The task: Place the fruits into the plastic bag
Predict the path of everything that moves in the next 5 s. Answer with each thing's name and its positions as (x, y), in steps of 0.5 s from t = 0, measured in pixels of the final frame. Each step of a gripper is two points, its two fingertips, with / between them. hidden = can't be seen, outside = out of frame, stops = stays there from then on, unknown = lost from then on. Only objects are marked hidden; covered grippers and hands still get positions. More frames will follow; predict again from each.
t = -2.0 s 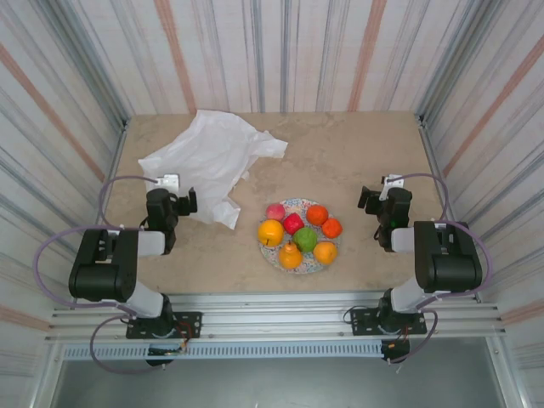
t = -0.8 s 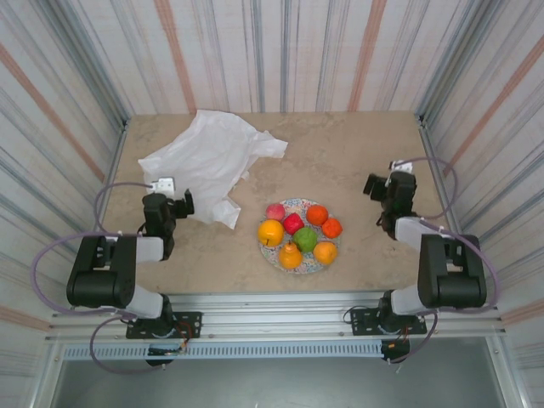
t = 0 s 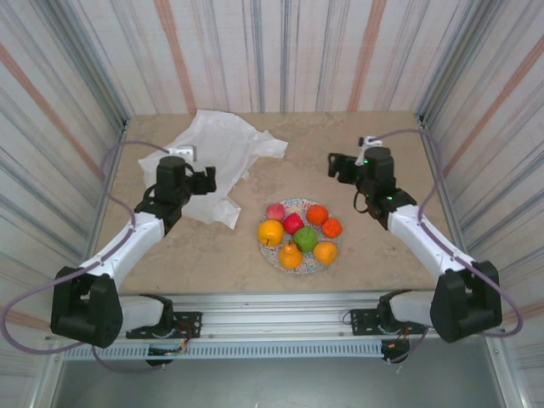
white plastic bag: (209, 165) (209, 165) (209, 165) (214, 171) (221, 182) (220, 186) (218, 186) (215, 185) (213, 186) (214, 191) (216, 190)
robot's left gripper: (185, 170)/(213, 169) (213, 178)/(238, 186) (222, 189)/(235, 194) (227, 187)/(227, 187) (219, 180)/(219, 180) (220, 181)/(220, 181) (218, 183)/(218, 183) (214, 185)/(214, 185) (205, 186)/(219, 189) (219, 182)/(241, 193) (230, 179)/(230, 179)
robot's right gripper: (330, 156)/(356, 161) (296, 177)/(322, 177) (315, 176)/(341, 180) (318, 181)/(344, 185) (287, 179)/(312, 174) (276, 186)/(299, 174) (278, 179)/(302, 164) (276, 171)/(282, 166) (268, 163)/(271, 161) (265, 158)/(267, 157) (267, 156)/(271, 155)

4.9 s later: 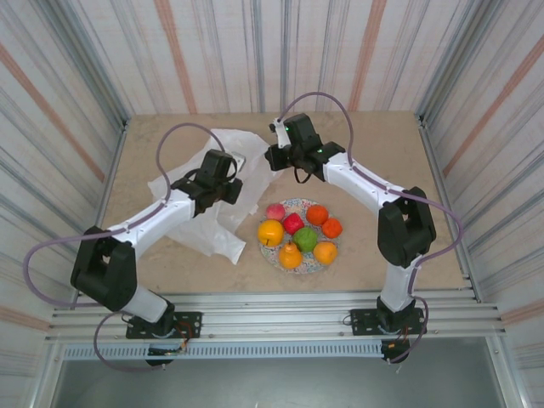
white plastic bag: (216, 191) (218, 187) (221, 186) (224, 182) (219, 180) (214, 185) stops
robot's left gripper: (231, 181)/(233, 183) (213, 161)/(213, 161) (211, 157)/(211, 157) (210, 147)/(210, 147) (203, 147)/(203, 147) (202, 151)/(202, 151) stops
robot's right gripper: (267, 156)/(269, 156) (259, 147)/(283, 140) (269, 175)/(293, 169) (263, 186)/(287, 184) (266, 182)/(290, 178) (275, 207)/(295, 197) (284, 253)/(300, 241) (284, 261)/(302, 251) (281, 260)/(301, 250) (279, 261)/(299, 251) (280, 260)/(296, 252)

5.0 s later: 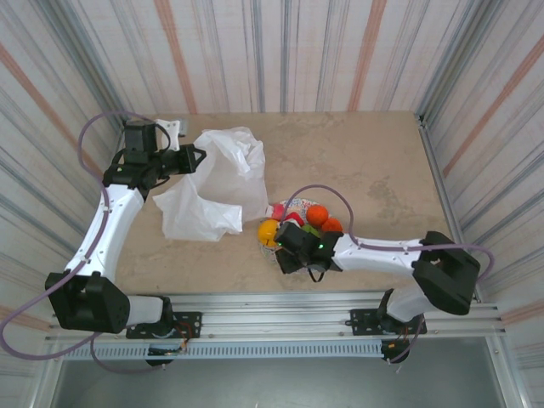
orange with knobbed top: hidden (272, 214) (237, 195) (233, 201) (226, 204) (218, 192) (222, 195) (217, 196) hidden hidden (220, 214)
robot's left gripper: (205, 155)/(205, 155) (207, 155)/(207, 155) (209, 153)/(209, 153) (209, 154)/(209, 154) (210, 155)/(210, 155) (212, 155)/(212, 155) (213, 155)/(213, 155) (212, 155)/(212, 155) (207, 155)/(207, 155) (209, 157)/(209, 157) (192, 152)/(192, 152)
robot's right gripper: (280, 260)/(296, 252) (262, 219)/(278, 214) (224, 193)/(240, 189) (230, 208)/(245, 203) (216, 208)/(230, 196) (214, 200)/(227, 190) (214, 200)/(232, 192) (209, 197)/(230, 189) (229, 200)/(249, 188) (249, 192)/(274, 182) (275, 223)/(298, 212)

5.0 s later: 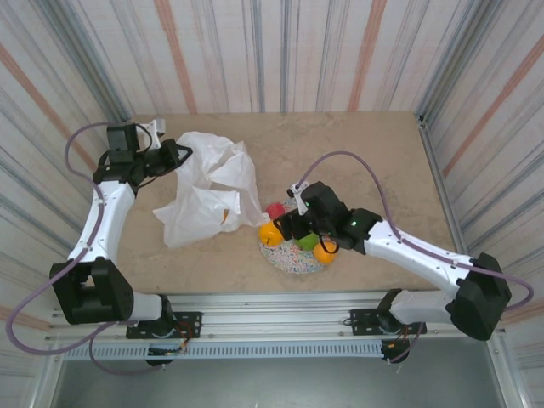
orange with knobbed top: (220, 214) hidden hidden hidden hidden hidden (213, 204) hidden hidden hidden (212, 202)
yellow pear with stem: (270, 233) (270, 233) (271, 235) (271, 235) (276, 205) (260, 198) (237, 199) (225, 194) (222, 188) hidden (237, 197)
robot's left gripper: (192, 152)/(192, 152) (193, 151)/(193, 151) (193, 151)/(193, 151) (193, 151)/(193, 151) (203, 153)/(203, 153) (208, 155)/(208, 155) (210, 155)/(210, 155) (220, 158)/(220, 158) (221, 159)/(221, 159) (220, 159)/(220, 159) (216, 159)/(216, 159)
robot's right gripper: (275, 223)/(298, 211) (260, 234)/(282, 221) (257, 236)/(279, 222) (258, 239)/(277, 225) (265, 213)/(284, 202) (256, 207)/(274, 199) (230, 200)/(249, 194) (218, 195)/(238, 191) (210, 190)/(230, 187) (214, 187)/(240, 186) (220, 186)/(245, 183)

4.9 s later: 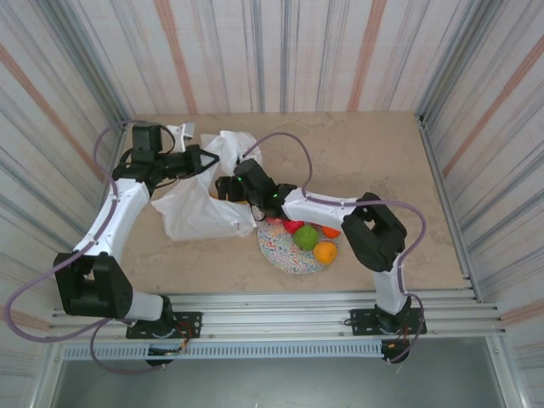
white plastic bag: (212, 190) (213, 191) (214, 192) (215, 189) (215, 184) (219, 185) (222, 187) stops
yellow pear with stem: (237, 196) (237, 200) (236, 204) (230, 207) (221, 209) (216, 210) hidden hidden hidden hidden hidden
robot's left gripper: (218, 159)/(218, 159) (213, 159)/(213, 159) (213, 159)/(213, 159) (213, 159)/(213, 159) (209, 158)/(209, 158) (199, 156)/(199, 156) (195, 154)/(195, 154) (199, 155)/(199, 155) stops
robot's right gripper: (218, 184)/(244, 182) (233, 200)/(253, 193) (252, 198)/(268, 192) (257, 197)/(265, 194) (254, 185)/(254, 185) (250, 171)/(250, 171) (254, 186)/(267, 184) (280, 212)/(305, 203) (271, 228)/(290, 210) (265, 224)/(281, 205) (267, 223)/(279, 208)

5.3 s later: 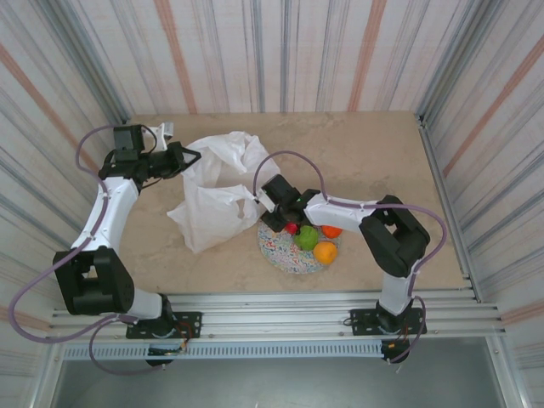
pink peach: hidden (277, 196) (260, 195) (232, 192) hidden (238, 219) hidden (238, 219) (234, 221) stops
robot's right gripper: (267, 221)/(277, 208) (270, 215)/(282, 203) (260, 188)/(273, 180) (227, 196)/(240, 190) (207, 207)/(221, 202) (210, 204)/(230, 197) (225, 201)/(246, 193) (261, 188)/(286, 183) (285, 218)/(312, 207) (294, 240)/(320, 225) (294, 243)/(317, 230)

